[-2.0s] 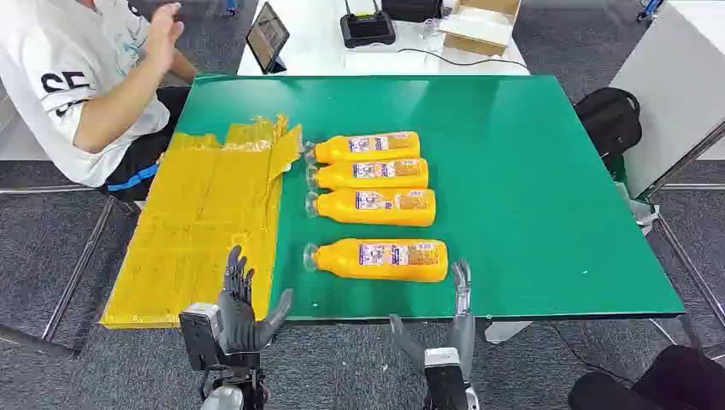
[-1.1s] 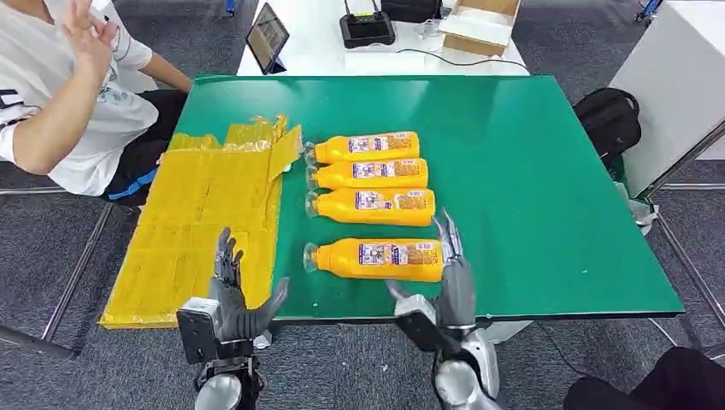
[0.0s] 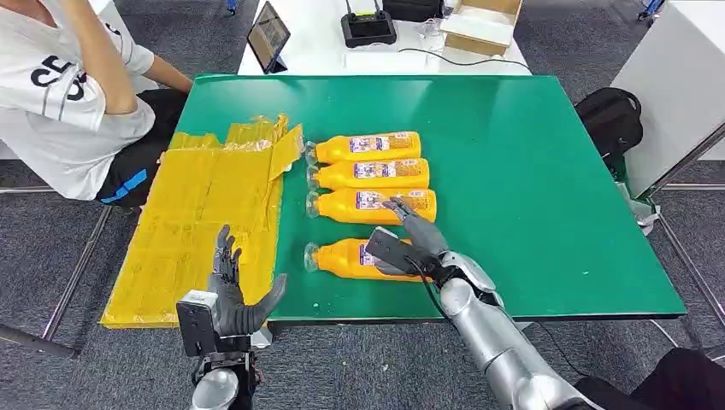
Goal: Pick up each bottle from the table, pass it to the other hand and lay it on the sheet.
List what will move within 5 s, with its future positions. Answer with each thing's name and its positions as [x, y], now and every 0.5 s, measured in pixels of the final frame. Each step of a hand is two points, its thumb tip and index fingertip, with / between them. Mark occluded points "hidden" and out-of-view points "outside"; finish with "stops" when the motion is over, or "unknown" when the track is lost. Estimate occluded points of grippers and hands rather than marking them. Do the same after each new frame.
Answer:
orange detergent bottle: [378, 259] [378, 259] [378, 259] [378, 259] [378, 258] [378, 255] [376, 243] [379, 254] [335, 234] [362, 202] [331, 235]
left robot hand: [282, 275]/[227, 227] [285, 275]/[229, 227] [287, 277]/[231, 230] [289, 279]/[234, 233] [288, 282]/[235, 237] [290, 285]/[239, 240] [291, 285]/[241, 241] [297, 282]/[249, 239] [296, 288]/[246, 242] [298, 283]/[252, 230] [307, 280]/[270, 217]
right robot hand: [376, 265]/[386, 202] [357, 283]/[361, 214] [365, 285]/[371, 221] [373, 287]/[381, 227] [382, 284]/[392, 224] [387, 280]/[394, 219] [391, 271]/[391, 225] [401, 276]/[387, 232] [360, 272]/[364, 220] [379, 251]/[401, 194] [350, 282]/[365, 224]
human hand (white-shirted person's right) on the left: outside [142, 57]/[131, 59] [160, 71]/[159, 74] [178, 85]/[187, 90] [182, 88]/[193, 92] stops

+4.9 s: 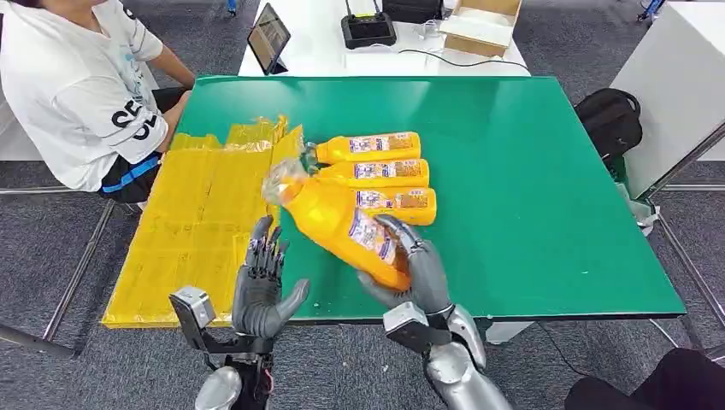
orange detergent bottle: [343, 228] [280, 265] [272, 269] [267, 272] [265, 272] [234, 252] [236, 230] [224, 221] [209, 223] [210, 230] [211, 234]
orange detergent bottle: [374, 206] [374, 206] [374, 206] [374, 206] [374, 206] [374, 206] [374, 206] [390, 233] [406, 261] stops
left robot hand: [305, 281]/[268, 217] [314, 279]/[278, 215] [310, 280]/[281, 229] [306, 280]/[280, 239] [306, 278]/[279, 239] [278, 253]/[244, 225] [255, 254]/[238, 199] [233, 251]/[228, 193] [222, 245]/[218, 197] [226, 247]/[220, 197] [230, 248]/[221, 197]
right robot hand: [361, 274]/[377, 217] [307, 311]/[315, 250] [300, 316]/[302, 252] [295, 321]/[291, 254] [287, 332]/[285, 249] [291, 328]/[284, 253] [308, 313]/[299, 236] [319, 305]/[308, 224] stops
human hand (white-shirted person's right) on the left: [185, 91]/[195, 94] [185, 92]/[195, 95] [169, 95]/[179, 109] [164, 92]/[174, 113] [157, 89]/[166, 109] [145, 84]/[156, 104] [252, 160]/[268, 161] [322, 231]/[332, 237] [298, 229]/[301, 245] [197, 143]/[207, 147] [115, 72]/[130, 67]
human hand (dark-clothed person) on the right: outside outside outside outside outside outside [677, 361]/[643, 352] [660, 365]/[628, 356] [648, 371]/[616, 361] [660, 375]/[622, 363] [671, 374]/[629, 359]

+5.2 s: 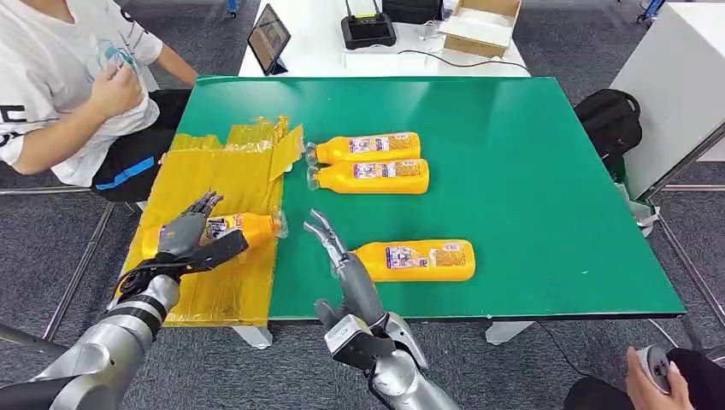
orange detergent bottle: [211, 234] [211, 234] [211, 213] [212, 176] [213, 140] [213, 133] stops
orange detergent bottle: [406, 261] [406, 261] [405, 260] [404, 259] [403, 257] [400, 252] [397, 245] [393, 238] [385, 242] [385, 225] [406, 189]
left robot hand: [230, 248]/[221, 197] [212, 215]/[207, 183] [204, 200]/[184, 176] [210, 210]/[163, 182] [216, 220]/[142, 187] [225, 224]/[149, 190] [234, 227]/[162, 193] [244, 230]/[176, 196] [246, 231]/[178, 198] [252, 235]/[189, 200] [275, 244]/[231, 202]
right robot hand: [319, 302]/[306, 224] [311, 305]/[304, 226] [330, 303]/[332, 227] [372, 294]/[379, 227] [414, 285]/[426, 227] [422, 280]/[429, 226] [422, 275]/[422, 224] [421, 271]/[415, 223] [415, 276]/[409, 228] [412, 264]/[416, 215] [418, 242]/[445, 193]
human hand (white-shirted person's right) on the left: [111, 68]/[127, 65] [129, 164]/[124, 180] [138, 178]/[127, 199] [137, 138]/[137, 151] [135, 99]/[146, 104] [143, 100]/[154, 106] [152, 111]/[162, 121] [162, 122]/[169, 136] [162, 123]/[169, 137] [160, 129]/[167, 144] [157, 135]/[164, 151]

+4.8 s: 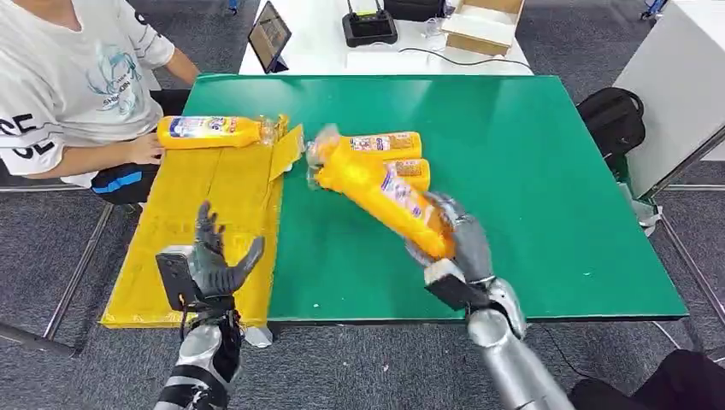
orange detergent bottle: [387, 197] [433, 177] [379, 207] [332, 232] [285, 256] [282, 258] [254, 234] [225, 209] [205, 187] [209, 190] [220, 220]
orange detergent bottle: [370, 174] [370, 174] [370, 174] [370, 174] [370, 174] [391, 222] [391, 235] [391, 248] [391, 256] stops
left robot hand: [261, 239]/[206, 203] [296, 250]/[267, 202] [306, 259]/[285, 197] [308, 263]/[291, 204] [310, 266]/[296, 212] [307, 267]/[290, 219] [285, 242]/[261, 204] [263, 216]/[233, 190] [245, 196]/[199, 176] [233, 208]/[193, 176] [227, 243]/[225, 196]
right robot hand: [408, 243]/[428, 195] [433, 240]/[471, 191] [389, 267]/[418, 217] [350, 289]/[373, 235] [312, 310]/[327, 253] [307, 311]/[321, 256] [306, 313]/[320, 249] [304, 314]/[320, 241] [323, 306]/[332, 228] [355, 290]/[354, 210] [358, 289]/[355, 202]
human hand (white-shirted person's right) on the left: [157, 136]/[164, 152] [156, 133]/[163, 151] [155, 131]/[163, 147] [231, 141]/[241, 144] [306, 151]/[319, 140] [343, 225]/[361, 223] outside outside outside outside outside
human hand (dark-clothed person) on the right: outside outside outside outside outside outside outside outside [694, 386]/[670, 387] [648, 382]/[617, 375] [633, 382]/[604, 378]

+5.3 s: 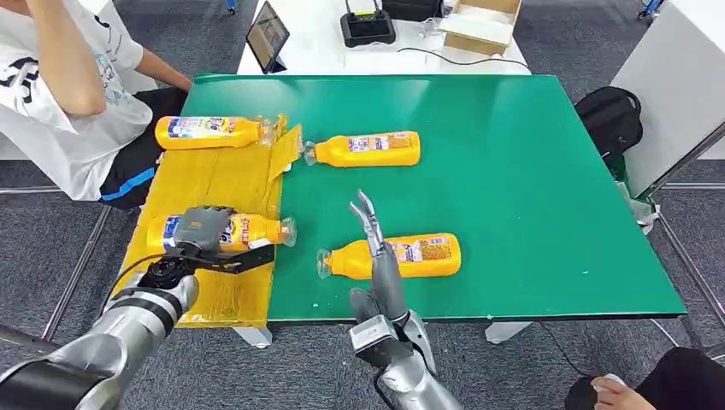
orange detergent bottle: [219, 233] [217, 231] [217, 233] [217, 236] [217, 236] [217, 236] [216, 230] [208, 204] [200, 177] [194, 156] [197, 155]
orange detergent bottle: [391, 256] [391, 256] [391, 256] [391, 256] [391, 256] [390, 256] [385, 256] [375, 254] [365, 253] [363, 242] [395, 192]
left robot hand: [227, 256]/[232, 211] [232, 255]/[233, 206] [242, 244]/[234, 193] [232, 202]/[215, 177] [161, 182]/[104, 165] [175, 211]/[90, 184] [206, 216]/[129, 182] [217, 217]/[145, 184] [228, 219]/[161, 186] [238, 222]/[178, 190] [244, 231]/[195, 199]
right robot hand: [355, 291]/[350, 204] [346, 300]/[336, 214] [345, 301]/[336, 217] [344, 297]/[341, 220] [344, 289]/[363, 216] [408, 271]/[422, 207] [408, 277]/[416, 217] [404, 277]/[405, 222] [401, 277]/[395, 226] [400, 271]/[395, 224] [413, 242]/[436, 192]
human hand (white-shirted person's right) on the left: outside outside outside outside outside [146, 85]/[157, 100] [119, 68]/[134, 81] [128, 93]/[139, 111] [138, 117]/[145, 141] [147, 132]/[152, 159] [153, 105]/[162, 125]
human hand (dark-clothed person) on the right: [623, 385]/[594, 382] [665, 377]/[621, 370] [699, 376]/[658, 360] [721, 378]/[714, 375] outside outside outside outside outside outside outside

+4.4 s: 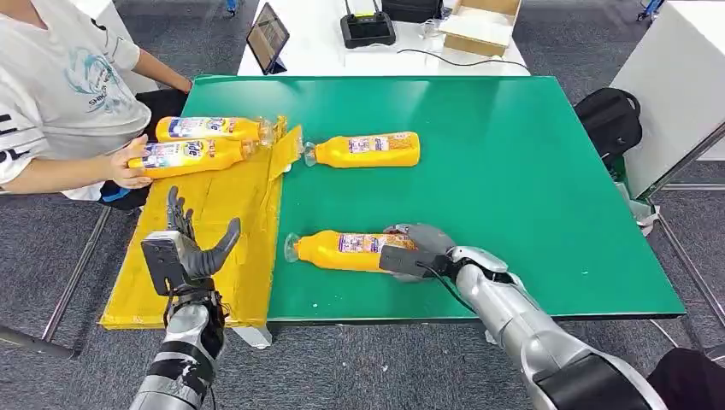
orange detergent bottle: [357, 251] [388, 202] [402, 171] [343, 213] [298, 242] [276, 257] [276, 258] [274, 259] [229, 220] [205, 202] [205, 213]
orange detergent bottle: [365, 148] [365, 148] [365, 148] [365, 148] [365, 148] [365, 148] [365, 148] [372, 151] [384, 262] stops
left robot hand: [237, 220]/[174, 188] [243, 229]/[191, 197] [255, 239]/[215, 203] [287, 250]/[259, 198] [304, 267]/[279, 206] [309, 276]/[290, 213] [307, 274]/[297, 227] [305, 272]/[291, 236] [268, 227]/[227, 205] [233, 208]/[173, 186] [217, 239]/[215, 186]
right robot hand: [398, 276]/[386, 230] [411, 247]/[428, 198] [412, 232]/[449, 180] [367, 269]/[391, 214] [326, 297]/[344, 240] [303, 312]/[319, 254] [300, 315]/[318, 257] [297, 318]/[314, 257] [293, 317]/[301, 243] [336, 288]/[324, 216] [368, 273]/[355, 191]
human hand (white-shirted person's right) on the left: [146, 137]/[149, 165] [152, 111]/[160, 131] [156, 97]/[168, 111] [155, 129]/[165, 138] [155, 129]/[165, 138] [172, 110]/[182, 110] [215, 63]/[224, 40] [355, 169]/[376, 148] [365, 245]/[378, 265] [285, 58]/[284, 33] outside
human hand (dark-clothed person) on the right: outside outside outside outside outside outside outside outside outside [683, 396]/[654, 395] [632, 376]/[602, 369]

